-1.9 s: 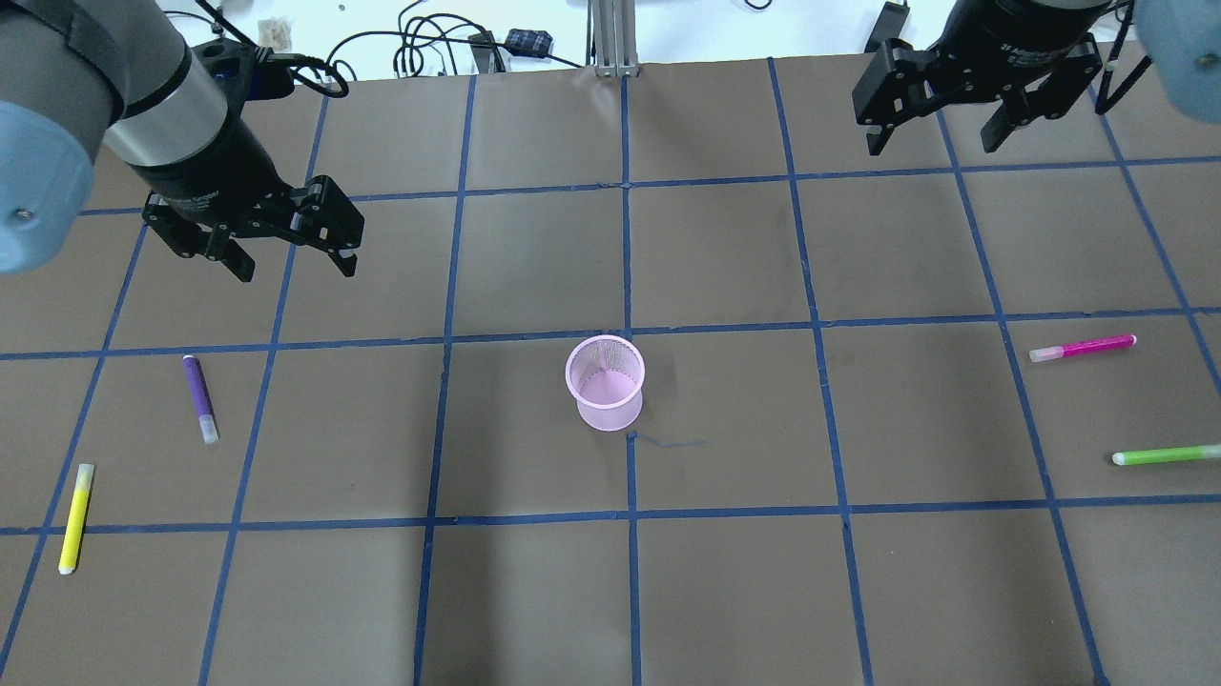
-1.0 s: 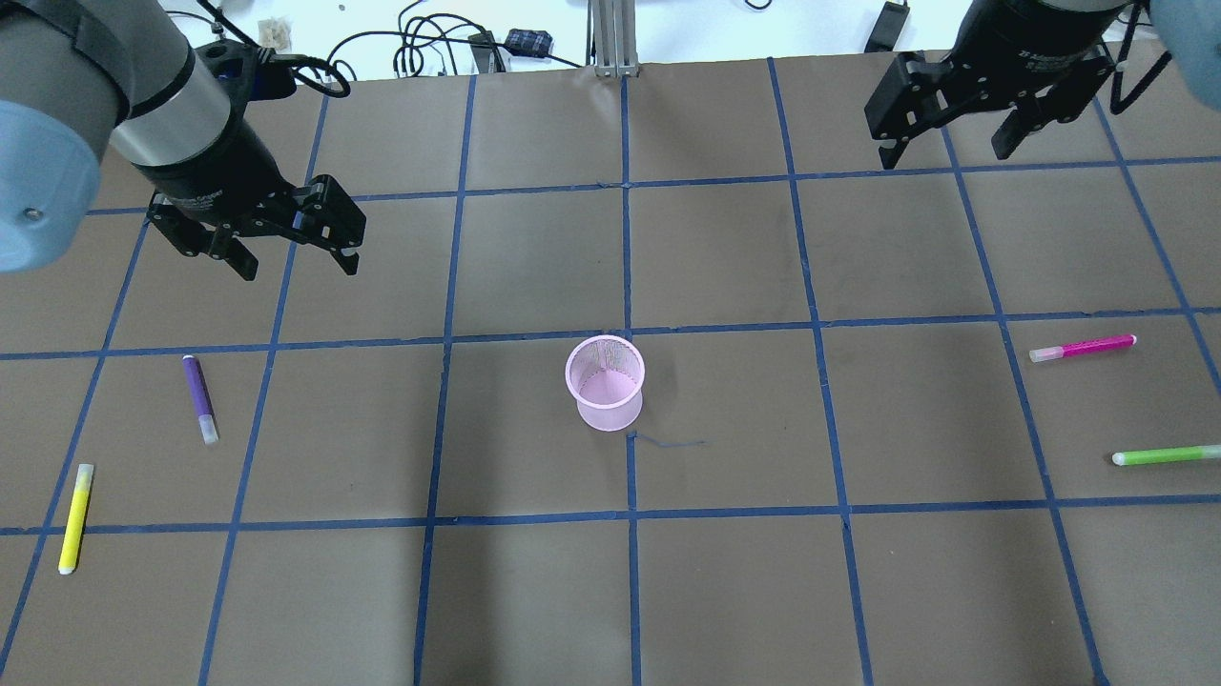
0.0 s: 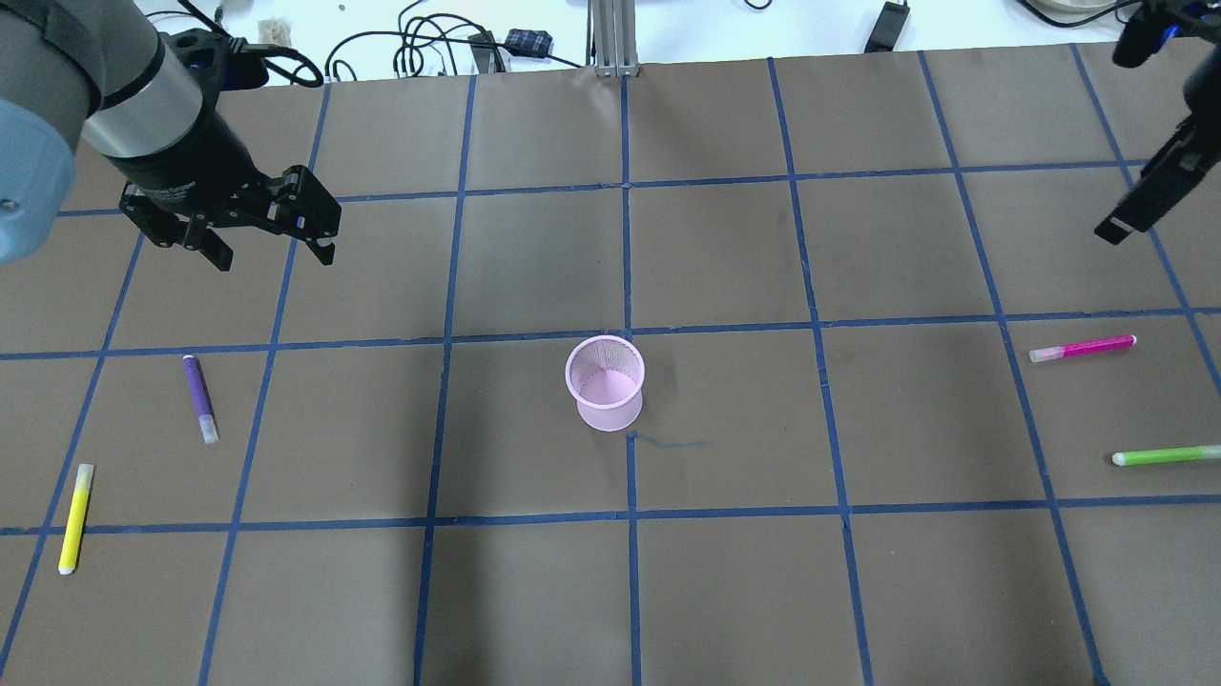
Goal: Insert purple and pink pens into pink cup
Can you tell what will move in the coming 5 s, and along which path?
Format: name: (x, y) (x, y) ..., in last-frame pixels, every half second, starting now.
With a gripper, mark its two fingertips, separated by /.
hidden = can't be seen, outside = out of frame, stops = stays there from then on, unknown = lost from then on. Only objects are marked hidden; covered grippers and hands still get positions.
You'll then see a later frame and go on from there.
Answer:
robot's left gripper: (235, 263)/(328, 257) (157, 262)/(251, 248) (82, 284)/(172, 256) (52, 327)/(135, 291) (89, 346)/(162, 313) (132, 369)/(198, 338) (153, 374)/(213, 346) (164, 376)/(217, 351) (177, 377)/(211, 361) (189, 377)/(201, 371) (169, 350)/(182, 344)
robot's right gripper: (1105, 234)/(1152, 178) (1173, 292)/(1169, 223) (1167, 323)/(1146, 262) (1132, 332)/(1101, 274) (1121, 342)/(1085, 289) (1121, 346)/(1086, 296) (1121, 349)/(1089, 303) (1124, 353)/(1096, 311) (1120, 348)/(1103, 323) (1122, 346)/(1115, 336) (1155, 331)/(1148, 321)

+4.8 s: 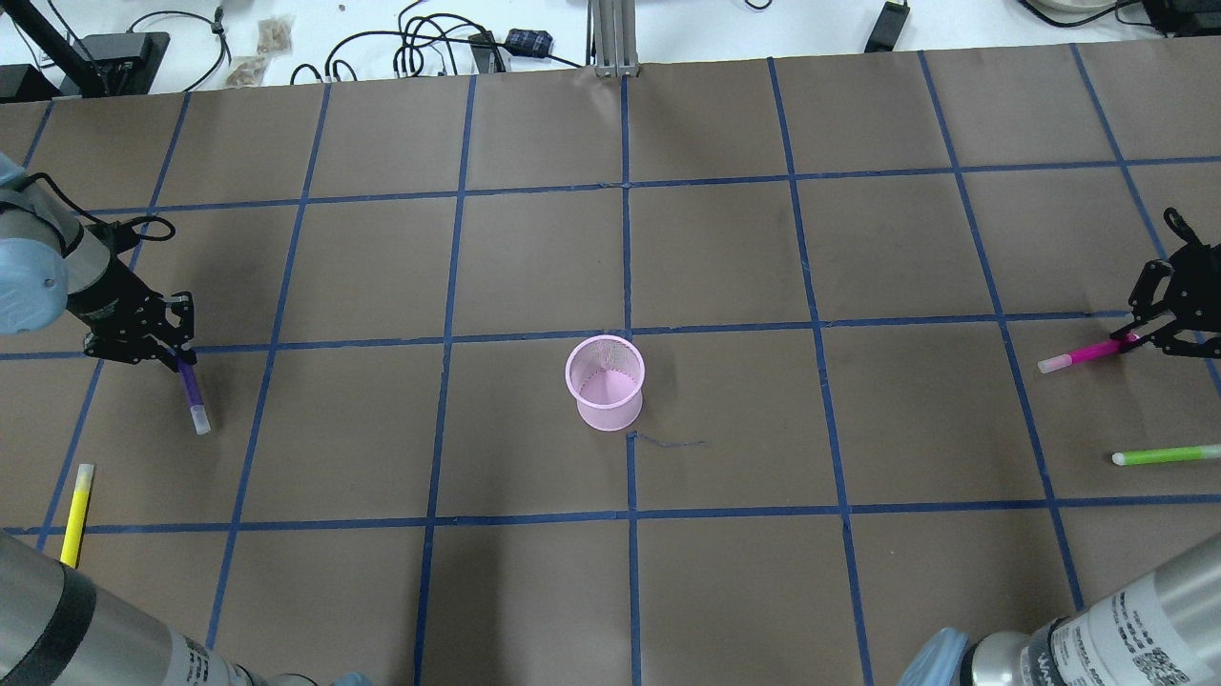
purple pen: (193, 391) (184, 382) (175, 374) (168, 368) (168, 368) (168, 368) (168, 368) (171, 361) (201, 328) (277, 262) (372, 235)
pink pen: (1089, 353) (1045, 318) (1000, 284) (935, 267) (813, 298) (691, 329) (632, 353) (618, 374) (602, 389) stops
robot's left gripper: (177, 360)/(189, 354) (161, 340)/(174, 334) (157, 340)/(170, 334) (157, 340)/(169, 335) (157, 340)/(170, 335) (157, 340)/(170, 335) (157, 341)/(170, 336) (158, 340)/(171, 335) (181, 284)/(195, 280) (289, 192)/(303, 189) (438, 180)/(451, 173)
robot's right gripper: (1133, 344)/(1126, 333) (1168, 311)/(1161, 300) (1080, 265)/(1076, 253) (901, 270)/(901, 257) (740, 314)/(745, 301) (663, 350)/(669, 338) (648, 361)/(652, 348) (637, 366)/(643, 345) (646, 334)/(671, 270) (739, 244)/(787, 177) (821, 206)/(905, 159)

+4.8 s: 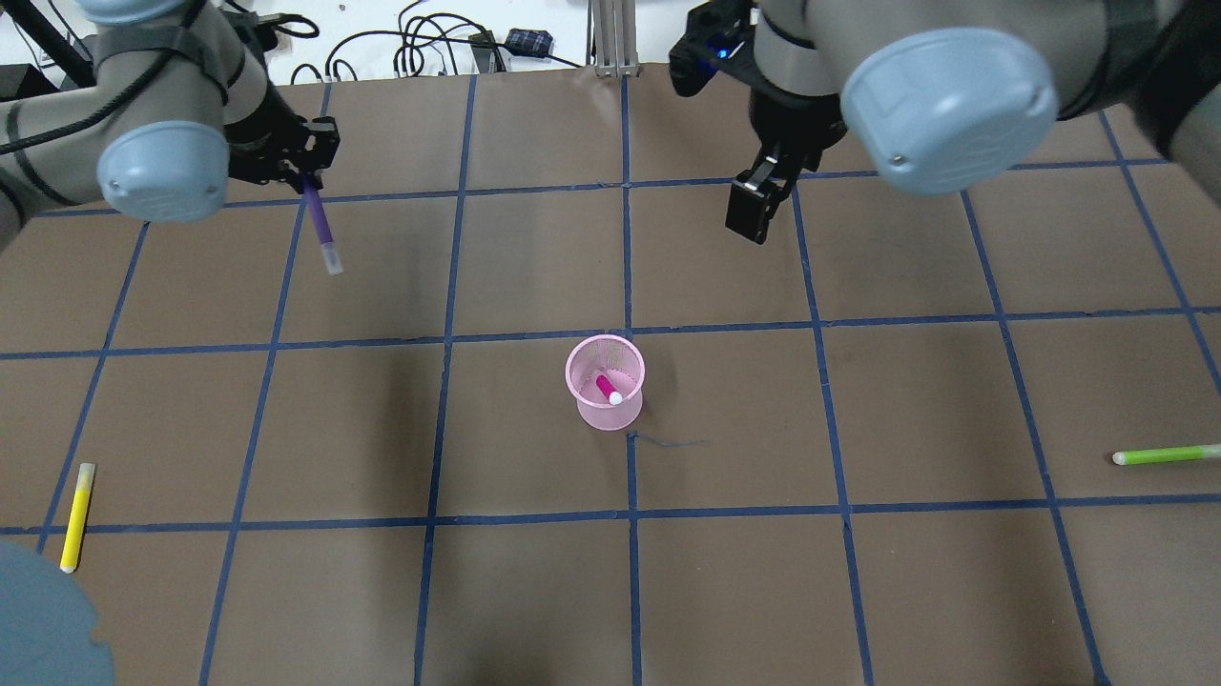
purple pen: (321, 225) (440, 248) (559, 272) (588, 312) (595, 338) (597, 346) (597, 343) (602, 367) stops
robot's left gripper: (378, 176)/(391, 171) (498, 204)/(510, 196) (550, 255)/(561, 246) (551, 278)/(562, 269) (553, 306)/(564, 297) (556, 313)/(567, 304) (547, 324)/(575, 299) (544, 330)/(583, 295) (515, 305)/(577, 260) (398, 243)/(476, 217) (270, 240)/(361, 224)
robot's right gripper: (805, 215)/(872, 156) (817, 187)/(920, 166) (807, 156)/(914, 163) (807, 154)/(914, 162) (808, 158)/(915, 166) (807, 165)/(913, 172) (795, 166)/(900, 174) stops

